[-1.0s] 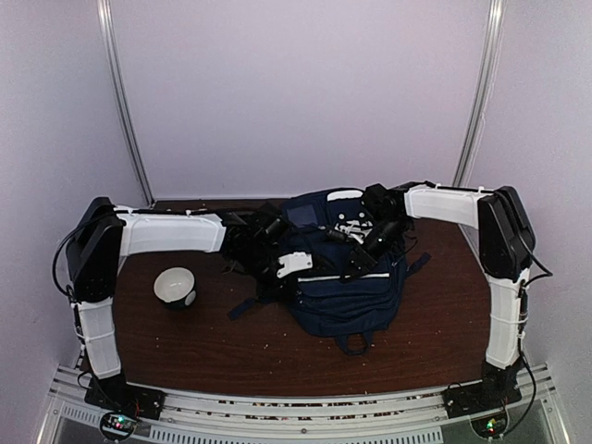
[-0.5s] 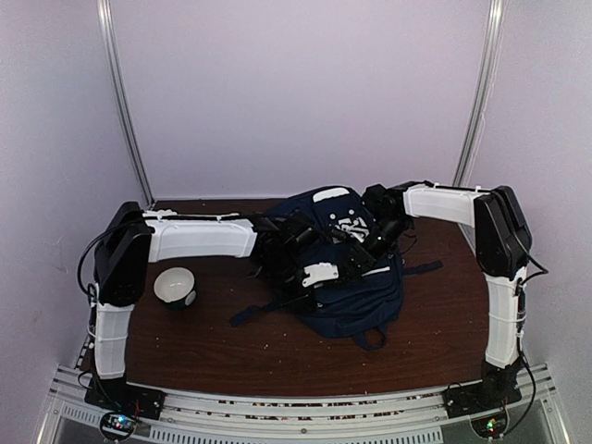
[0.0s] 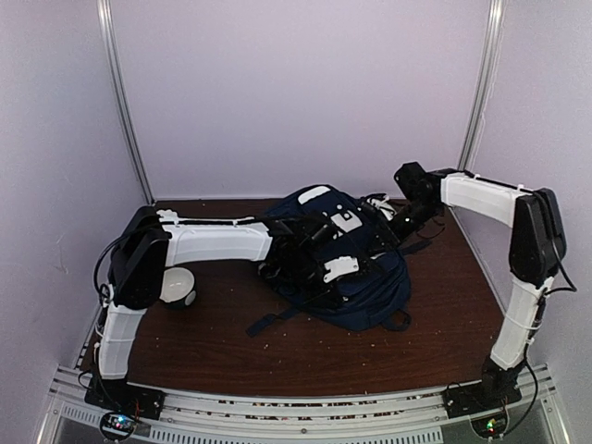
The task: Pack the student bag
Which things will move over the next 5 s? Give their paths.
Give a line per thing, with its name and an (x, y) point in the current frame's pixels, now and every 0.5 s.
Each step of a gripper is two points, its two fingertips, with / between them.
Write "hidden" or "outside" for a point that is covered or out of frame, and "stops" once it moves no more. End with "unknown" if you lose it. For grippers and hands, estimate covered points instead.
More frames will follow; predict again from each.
robot's left gripper: (340, 306)/(341, 308) (367, 289)/(369, 295) (341, 279)/(344, 287) (319, 254)/(325, 264) (312, 262)/(319, 271) (314, 262)/(321, 271) (338, 278)/(342, 305) (353, 271)/(354, 290) (357, 278)/(357, 281) (355, 280)/(355, 283) (332, 286)/(332, 290)
robot's right gripper: (366, 254)/(373, 249) (389, 260)/(398, 252) (386, 280)/(393, 271) (361, 309)/(368, 302) (354, 309)/(363, 304) (362, 300)/(363, 299) (372, 293)/(372, 292) (375, 288)/(375, 287) (376, 286)/(377, 286) (401, 273)/(401, 273) (406, 262)/(406, 261)

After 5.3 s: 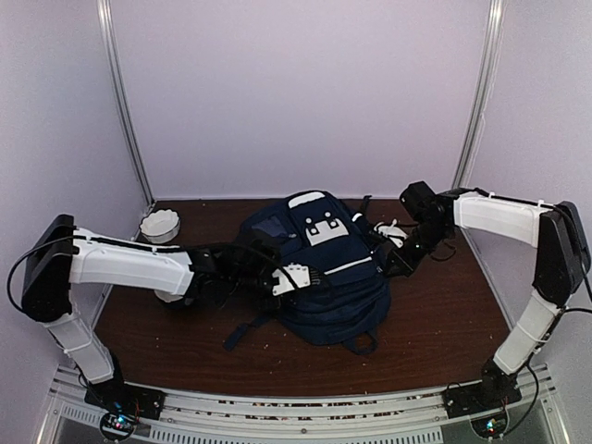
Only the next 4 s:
navy blue backpack: (317, 265) (305, 267) stops
robot's left gripper: (290, 283)/(291, 291) (254, 275)/(262, 295) (317, 272)/(324, 293) (333, 281)/(336, 293) (336, 284)/(337, 286) (336, 285)/(337, 287) (313, 255)/(329, 292) (216, 197)/(252, 217) (170, 188)/(210, 197)
robot's right gripper: (385, 275)/(385, 275) (367, 287)/(367, 287) (365, 287)/(366, 287) (365, 287)/(366, 287) (372, 277)/(372, 277) (369, 271)/(369, 270) (381, 245)/(392, 237) (400, 212)/(425, 200) (417, 201)/(447, 193)

